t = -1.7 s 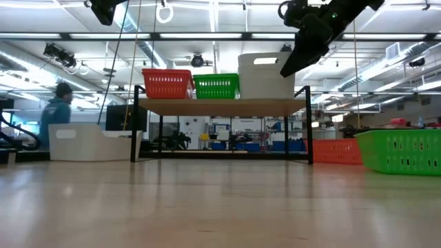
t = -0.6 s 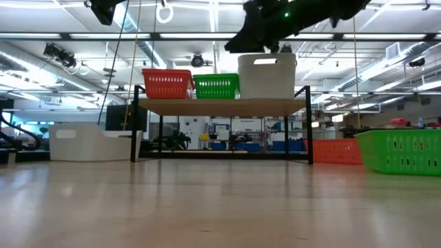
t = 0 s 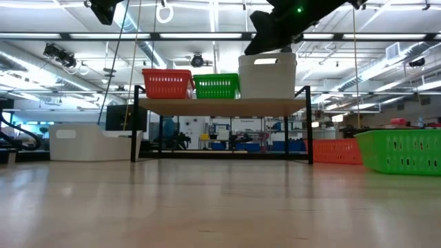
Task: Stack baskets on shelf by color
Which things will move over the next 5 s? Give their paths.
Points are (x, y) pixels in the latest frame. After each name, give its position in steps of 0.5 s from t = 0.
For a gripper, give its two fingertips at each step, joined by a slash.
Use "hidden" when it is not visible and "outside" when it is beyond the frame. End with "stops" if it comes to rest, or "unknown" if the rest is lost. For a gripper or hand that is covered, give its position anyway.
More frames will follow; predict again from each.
robot's left gripper: outside outside outside outside (149, 5)/outside (152, 39)/(150, 27) (165, 37)/(162, 29) (175, 45)/(174, 39) (178, 34)/(176, 28) (178, 34)/(176, 28) (176, 32)/(173, 26)
robot's right gripper: (245, 54)/(250, 53) (255, 60)/(260, 58) (268, 64)/(273, 62) (270, 63)/(276, 61) (271, 41)/(276, 41) (273, 49)/(276, 52) (293, 73)/(295, 75) (362, 84)/(364, 87) (373, 88)/(384, 92) (369, 127)/(381, 127) (355, 128)/(375, 128)

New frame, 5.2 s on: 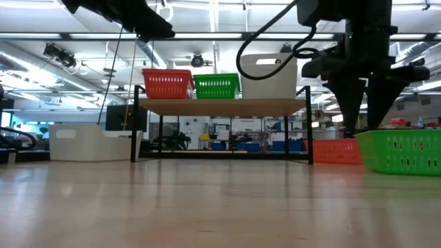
green plastic basket: (409, 152) (410, 152) (403, 151) (359, 137) (278, 103) (245, 49) (216, 13) (207, 45) (215, 55) (219, 60) (218, 68)
robot's left gripper: (174, 35)/(171, 29) (172, 39)/(169, 33) (173, 38)/(170, 32) (176, 33)/(172, 26) (180, 19)/(176, 13) (171, 1)/outside (168, 1)/outside (162, 11)/(158, 2) (160, 17)/(155, 8) stops
robot's right gripper: (351, 130)/(372, 131) (357, 151)/(377, 151) (354, 170)/(371, 171) (341, 164)/(343, 165) (251, 87)/(251, 87) (215, 1)/(215, 2) (192, 8)/(192, 8) (194, 47)/(194, 47) (207, 63)/(207, 63) (205, 64)/(205, 64) (206, 72)/(206, 72)

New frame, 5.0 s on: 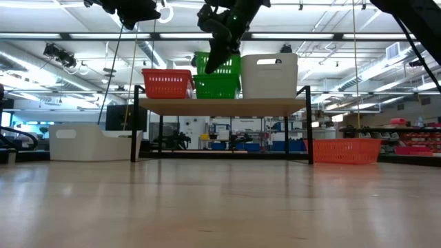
green plastic basket: (218, 68) (218, 68) (217, 76) (216, 82) stops
robot's right gripper: (206, 72)/(206, 72) (206, 72)/(206, 72) (199, 67)/(202, 70) (199, 67)/(203, 69) (197, 76)/(200, 78) (198, 81)/(201, 83) (201, 82)/(203, 83) (209, 86)/(211, 86) (213, 87)/(213, 86) (211, 85)/(211, 83) (210, 42)/(210, 42)

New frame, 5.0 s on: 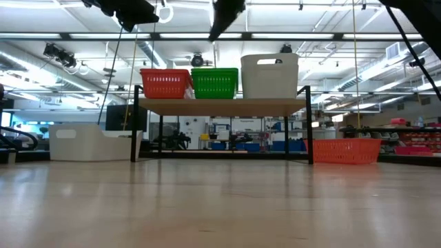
robot's left gripper: (158, 20)/(154, 11) (156, 29)/(153, 20) (147, 44)/(145, 36) (146, 45)/(144, 37) (147, 42)/(145, 32) (146, 35)/(142, 25) stops
robot's right gripper: (210, 42)/(210, 42) (253, 20)/(254, 26) (300, 76)/(299, 78) (363, 100)/(365, 96) (367, 100)/(369, 98) (359, 125)/(361, 123) (356, 140)/(358, 138) (344, 138)/(347, 135) (341, 138)/(344, 136) (352, 148)/(356, 146) (352, 155)/(356, 155)

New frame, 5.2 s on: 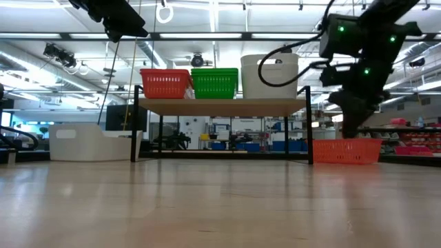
red plastic basket: (345, 151) (345, 151) (356, 151) (360, 151) (359, 151) (360, 150) (347, 149) (326, 151) stops
robot's left gripper: (147, 36)/(144, 26) (147, 36)/(144, 26) (148, 35)/(145, 25) (148, 35)/(145, 25) (162, 19)/(157, 6) (210, 32)/(208, 20) (219, 29)/(217, 17) (217, 18)/(209, 7) (276, 60)/(271, 56) (291, 114)/(284, 118) (288, 128)/(280, 134)
robot's right gripper: (345, 137)/(348, 135) (353, 130)/(357, 126) (365, 152)/(366, 152) (340, 131)/(340, 132) (328, 91)/(328, 92) (357, 114)/(357, 114) (347, 151)/(347, 151) (299, 76)/(299, 77) (373, 65)/(374, 67) (358, 54)/(359, 57) (342, 43)/(345, 45)

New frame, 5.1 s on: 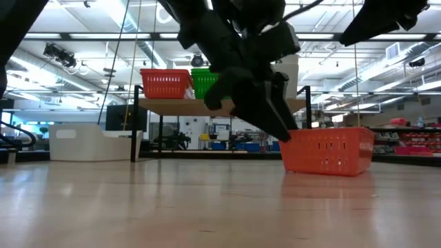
red plastic basket: (326, 151) (324, 151) (287, 132) (248, 24) (196, 4) (167, 28) (164, 46) (166, 59) (167, 73) (167, 69) (166, 74)
robot's left gripper: (293, 132)/(285, 138) (297, 143)/(293, 150) (269, 130)/(269, 130) (237, 19)/(237, 19) outside (155, 15)/(155, 15) (158, 34)/(158, 34) (157, 41)/(157, 41) (155, 65)/(155, 65) (155, 56)/(155, 55) (161, 63)/(159, 62)
robot's right gripper: (340, 44)/(343, 46) (339, 53)/(342, 54) (342, 59)/(345, 61) (336, 52)/(339, 55) (298, 52)/(301, 53) (251, 29)/(253, 31) outside (250, 7)/(252, 10) (251, 10)/(252, 13) stops

